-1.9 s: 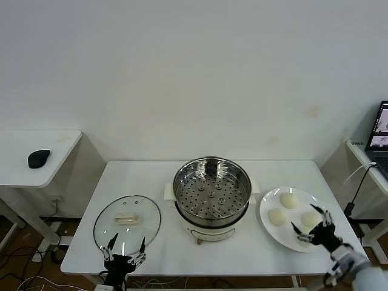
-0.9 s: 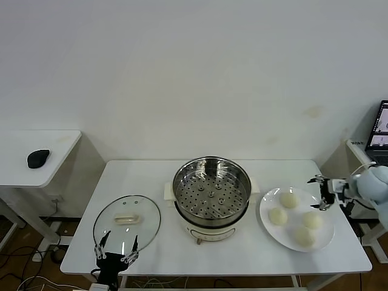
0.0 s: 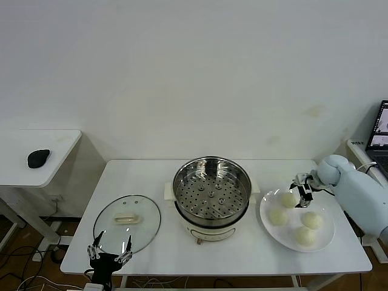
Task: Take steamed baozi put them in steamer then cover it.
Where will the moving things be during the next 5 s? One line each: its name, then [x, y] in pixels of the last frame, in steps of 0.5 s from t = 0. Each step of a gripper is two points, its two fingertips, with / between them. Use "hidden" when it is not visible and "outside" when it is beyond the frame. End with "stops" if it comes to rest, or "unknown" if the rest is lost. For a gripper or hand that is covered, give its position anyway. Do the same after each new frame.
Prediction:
white baozi: [290, 201] [289, 201] [291, 198] [290, 179] [266, 160] [228, 158] [215, 168] [211, 173] stops
robot's left gripper: [104, 231]/[131, 235] [104, 230]/[131, 235] [104, 229]/[132, 234] [108, 227]/[135, 232] [105, 227]/[132, 231] [101, 226]/[128, 230] [99, 225]/[127, 228] [97, 225]/[126, 228] [95, 223]/[124, 226] [100, 220]/[128, 223] [100, 220]/[128, 222]
robot's right gripper: [292, 190]/[297, 208] [290, 194]/[294, 208] [292, 194]/[295, 205] [296, 173]/[299, 185] [264, 146]/[268, 158] [222, 155]/[230, 165] [210, 164]/[221, 171] [205, 171]/[217, 176] [207, 159]/[226, 170] [251, 155]/[263, 175] [293, 185]/[301, 209]

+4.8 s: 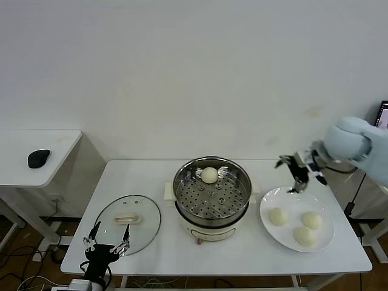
white baozi: [278, 216] [278, 216] [278, 216] [278, 216] [281, 210] [277, 187] [245, 165] [202, 171] [191, 183] [190, 184] [190, 186]
robot's left gripper: [101, 221]/[129, 223] [98, 221]/[126, 223] [94, 221]/[122, 223] [94, 222]/[122, 223] [94, 221]/[122, 222] [99, 217]/[127, 220] [98, 216]/[127, 218] [95, 214]/[123, 216] [95, 215]/[123, 216] [94, 215]/[123, 216] [97, 215]/[126, 216]
robot's right gripper: [281, 172]/[290, 195] [298, 197]/[304, 220] [286, 205]/[292, 226] [277, 206]/[282, 226] [279, 208]/[283, 221] [283, 180]/[286, 194] [240, 152]/[243, 167] [201, 166]/[203, 181] [192, 178]/[192, 192] [194, 175]/[193, 194] [230, 164]/[233, 187]

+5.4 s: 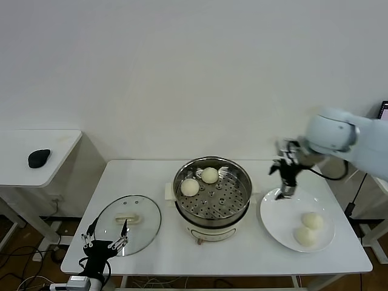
white baozi: [305, 236] [305, 236] [305, 236] [305, 236] [305, 233] [300, 216] [274, 183] [236, 176] [216, 192] [208, 204] [208, 206]
robot's left gripper: [99, 217]/[127, 219] [98, 221]/[126, 223] [98, 223]/[126, 224] [98, 223]/[126, 224] [98, 223]/[126, 224] [99, 221]/[127, 222] [98, 220]/[127, 221] [95, 220]/[123, 220] [92, 220]/[120, 220] stops
robot's right gripper: [274, 178]/[278, 202] [301, 205]/[308, 230] [311, 219]/[318, 243] [309, 227]/[315, 249] [305, 228]/[310, 247] [301, 214]/[305, 231] [277, 166]/[280, 182] [230, 169]/[240, 185] [207, 188]/[223, 198] [200, 203]/[219, 209] [203, 185]/[225, 195]

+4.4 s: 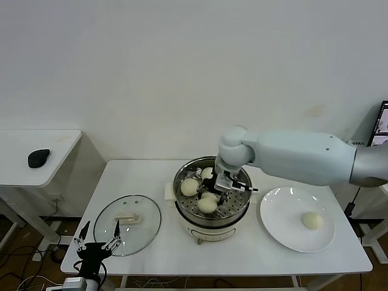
white baozi: [312, 220] [312, 220] [312, 220] [312, 220] [312, 220] [312, 220] [313, 220] [311, 207] [296, 186] [252, 167] [231, 177]
robot's left gripper: [90, 221]/[119, 220] [90, 219]/[119, 218] [93, 216]/[121, 216] [95, 216]/[123, 217] [94, 218]/[122, 219] [92, 219]/[120, 220] [90, 220]/[119, 221] [92, 219]/[120, 220] [95, 215]/[124, 217] [95, 212]/[123, 213] [93, 212]/[122, 212]
robot's right gripper: [201, 200]/[218, 207] [200, 193]/[222, 202] [234, 162]/[251, 181] [290, 171]/[300, 194] [315, 196]/[322, 218] [319, 207]/[325, 229] [313, 212]/[318, 230] [313, 210]/[316, 224] [300, 173]/[302, 188] [253, 153]/[255, 168] [232, 171]/[233, 186]

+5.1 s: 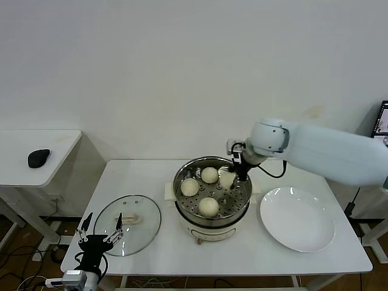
white baozi: [228, 180] [228, 192] stops
robot's left gripper: [93, 212]/[121, 212] [93, 212]/[122, 212] [95, 210]/[124, 211] [94, 211]/[123, 211] [96, 216]/[125, 215] [89, 217]/[118, 222] [108, 223]/[121, 236] [118, 214]/[125, 229] [121, 203]/[125, 217] [125, 197]/[129, 211] [126, 199]/[128, 207]
robot's right gripper: [232, 174]/[233, 189] [231, 185]/[231, 200] [232, 173]/[231, 194] [238, 160]/[231, 183] [243, 146]/[226, 165] [296, 187]/[272, 196] [344, 212]/[315, 213] [360, 227]/[329, 224] [362, 235]/[331, 231] [360, 238]/[329, 234] [358, 239]/[327, 236]

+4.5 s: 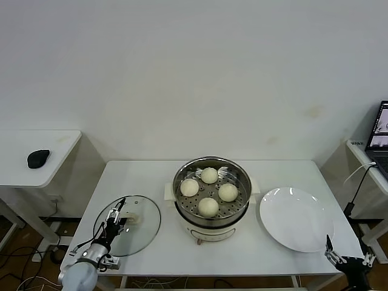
glass lid with cream handle: [127, 226] [125, 225] [124, 225] [112, 213] [121, 192] [159, 186] [190, 185] [206, 186] [213, 189] stops
robot's left gripper: [125, 197]/[129, 211] [126, 199]/[128, 207] [125, 203]/[125, 205] [106, 190]/[106, 192] [117, 165]/[118, 167] [160, 157]/[161, 158] [193, 154]/[193, 156] [213, 159]/[214, 161] [216, 162]/[216, 164] stops
robot's right gripper: [360, 238]/[329, 234] [358, 239]/[327, 236] [353, 237]/[323, 235] [341, 232]/[311, 231] [332, 230]/[303, 231] [323, 229]/[295, 231] [318, 232]/[291, 234] [315, 234]/[289, 237] [312, 235]/[287, 238] [311, 236]/[285, 240] [309, 236]/[284, 240]

